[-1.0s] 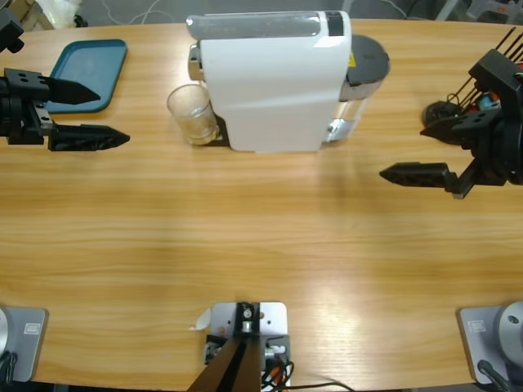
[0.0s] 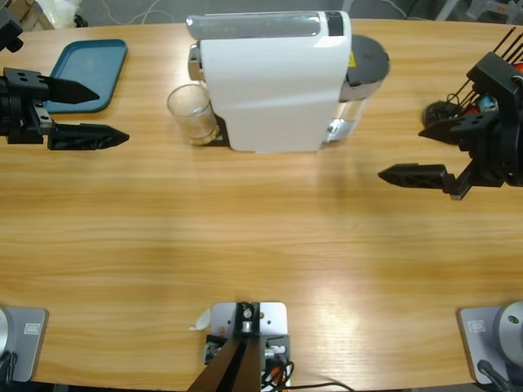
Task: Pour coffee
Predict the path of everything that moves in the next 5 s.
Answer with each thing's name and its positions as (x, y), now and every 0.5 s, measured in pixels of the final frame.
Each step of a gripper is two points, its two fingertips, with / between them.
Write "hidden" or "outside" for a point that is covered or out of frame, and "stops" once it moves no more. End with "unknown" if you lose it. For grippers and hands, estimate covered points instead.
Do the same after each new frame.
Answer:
robot's left gripper: (76, 88)/(103, 131) (76, 88)/(103, 131) (78, 76)/(105, 121) (79, 76)/(107, 122) (82, 72)/(110, 118) (139, 66)/(161, 112) (162, 79)/(182, 118) (170, 86)/(188, 123) (177, 79)/(195, 116) (183, 87)/(193, 106) (189, 95)/(189, 95)
robot's right gripper: (401, 171)/(437, 133) (398, 168)/(434, 131) (396, 165)/(433, 128) (396, 165)/(433, 128) (395, 166)/(431, 129) (382, 177)/(416, 141) (374, 183)/(407, 148) (369, 186)/(401, 151) (362, 191)/(393, 156) stops

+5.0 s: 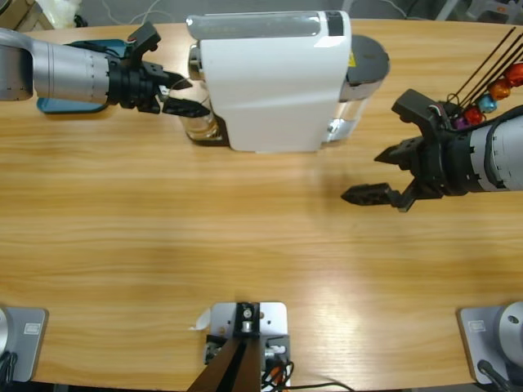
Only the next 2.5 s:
clear glass cup: (195, 109) (176, 103) (111, 76) (71, 68) (66, 73) (66, 73)
robot's left gripper: (189, 95)/(189, 95) (180, 98)/(180, 98) (95, 53)/(95, 53) (42, 51)/(42, 51) (33, 60)/(73, 61) outside/(24, 32)

